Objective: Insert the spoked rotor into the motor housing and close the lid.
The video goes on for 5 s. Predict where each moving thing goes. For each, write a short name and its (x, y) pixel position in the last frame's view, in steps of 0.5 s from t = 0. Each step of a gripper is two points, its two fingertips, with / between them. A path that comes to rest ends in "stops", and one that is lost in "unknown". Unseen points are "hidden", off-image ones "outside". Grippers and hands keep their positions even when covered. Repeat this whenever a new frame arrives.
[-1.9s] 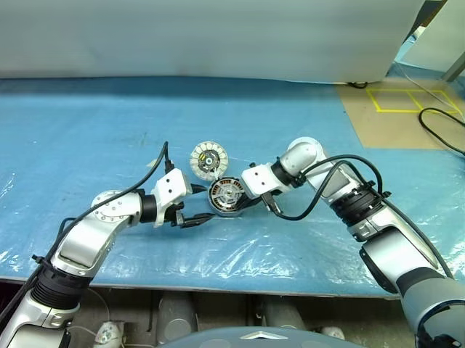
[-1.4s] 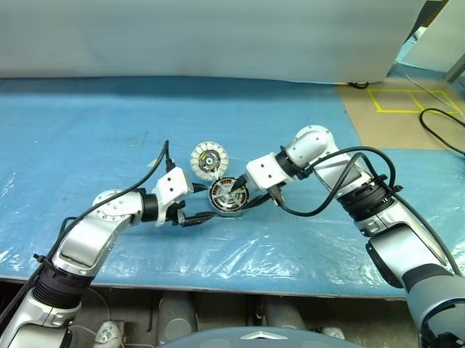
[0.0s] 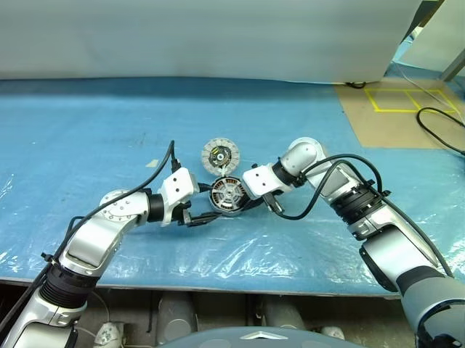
round silver motor housing: (229, 196) (224, 201) (221, 204) (222, 204) (222, 204) (222, 209) (221, 213) stops
round silver motor lid: (220, 157) (222, 161) (222, 163) (223, 163) (225, 162) (222, 166) (221, 170) (220, 170) (220, 170) (219, 172) (217, 175)
spoked rotor: (229, 194) (224, 198) (221, 201) (222, 202) (222, 202) (222, 207) (221, 211) stops
left gripper: (214, 188)/(222, 214) (211, 187)/(220, 212) (206, 183)/(215, 208) (197, 176)/(207, 200) (189, 169)/(200, 191) (188, 167)/(199, 190) (190, 167)/(201, 190) (193, 167)/(203, 190) (195, 167)/(204, 190) (196, 167)/(205, 190) (189, 165)/(198, 187)
right gripper: (238, 204)/(240, 210) (230, 209)/(233, 216) (228, 196)/(231, 202) (232, 157)/(235, 161) (237, 117)/(239, 120) (232, 141)/(234, 144) (231, 151)/(233, 154) (232, 155)/(234, 157) (234, 160)/(235, 163) (223, 159)/(225, 162) (211, 158)/(212, 161)

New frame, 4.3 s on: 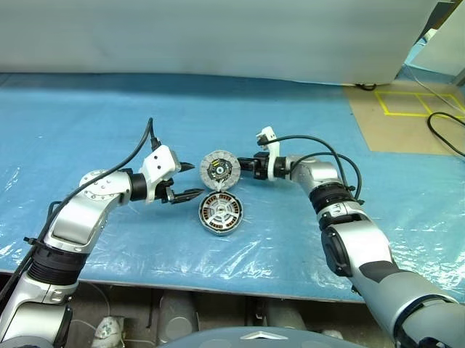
round silver motor lid: (220, 170) (217, 173) (217, 178) (218, 196) (220, 208) stops
left gripper: (195, 167)/(205, 190) (197, 168)/(205, 191) (164, 155)/(175, 177) (181, 182)/(187, 210) (190, 196)/(192, 226) (188, 207)/(191, 237) (191, 205)/(194, 235) (190, 206)/(195, 236) (190, 204)/(195, 234) (180, 206)/(186, 235) (181, 197)/(187, 225)
right gripper: (229, 161)/(230, 164) (214, 157)/(216, 160) (208, 164)/(209, 167) (216, 191)/(218, 194) (220, 208)/(222, 211) (220, 214)/(222, 218) (218, 198)/(220, 210) (217, 194)/(218, 222) (217, 195)/(224, 224) (218, 199)/(220, 227) (219, 196)/(219, 219)

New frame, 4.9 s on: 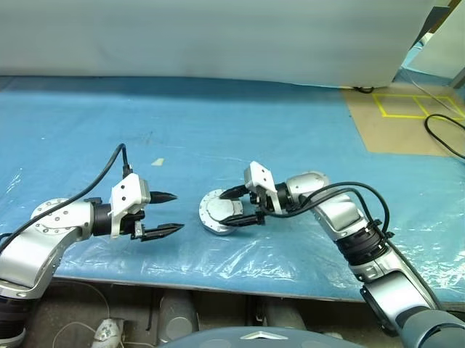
left gripper: (178, 197)/(185, 225) (191, 198)/(197, 225) (204, 201)/(209, 223) (208, 206)/(210, 218) (211, 211)/(210, 214) (205, 211)/(204, 214) (213, 213)/(213, 216) stops
right gripper: (219, 196)/(218, 222) (222, 195)/(222, 208) (225, 192)/(225, 195) (227, 188)/(228, 191) (230, 186)/(230, 189) (230, 186)/(231, 189) (232, 185)/(232, 189) (237, 175)/(231, 192) (262, 194)/(266, 199) (246, 212)/(250, 215) (237, 209)/(242, 215)

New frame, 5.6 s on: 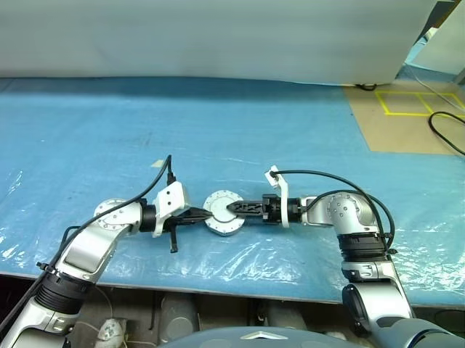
round silver motor housing: (225, 214) (222, 212) (211, 209) (211, 208) (214, 198) (209, 161) (207, 138) (207, 138) (209, 136) (210, 136) (212, 136)
round silver motor lid: (225, 210) (222, 210) (210, 208) (211, 207) (213, 195) (207, 158) (206, 135) (206, 134) (209, 133) (210, 133) (212, 133)
left gripper: (214, 213)/(213, 215) (210, 214)/(209, 217) (203, 182)/(203, 185) (182, 165)/(182, 168) (179, 157)/(179, 160) (164, 154)/(164, 158) (178, 154)/(175, 162) (199, 144)/(195, 155) (214, 125)/(209, 142) (220, 124)/(213, 141) (225, 123)/(218, 140)
right gripper: (226, 207)/(233, 214) (226, 202)/(232, 209) (219, 198)/(225, 203) (220, 194)/(226, 201) (224, 185)/(230, 193) (222, 150)/(225, 162) (223, 128)/(225, 142) (223, 127)/(225, 141) (225, 125)/(227, 139) (227, 124)/(229, 139) (229, 124)/(231, 139)

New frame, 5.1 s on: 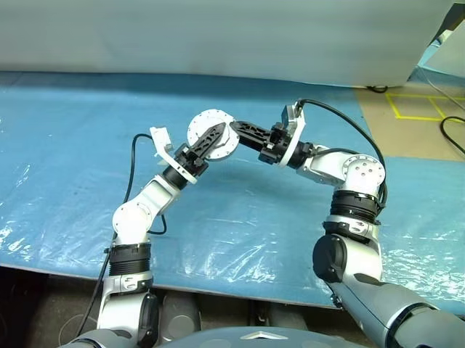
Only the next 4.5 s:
round silver motor housing: (213, 136) (212, 140) (191, 135) (139, 146) (131, 161) (122, 164) (122, 165) hidden hidden hidden
round silver motor lid: (213, 133) (212, 138) (191, 133) (138, 144) (130, 158) (121, 161) (121, 161) hidden hidden hidden
left gripper: (226, 123)/(219, 140) (223, 126)/(218, 143) (201, 120)/(197, 137) (148, 133)/(146, 148) (140, 149)/(140, 163) (113, 141)/(125, 155) (107, 107)/(130, 109) (139, 120)/(160, 129) (171, 133)/(190, 148) (185, 138)/(203, 155)
right gripper: (230, 124)/(232, 138) (225, 127)/(227, 146) (223, 128)/(226, 145) (227, 129)/(231, 143) (227, 137)/(233, 148) (231, 138)/(237, 148) (253, 130)/(256, 136) (253, 136)/(250, 143) (253, 141)/(244, 150) (253, 143)/(241, 152)

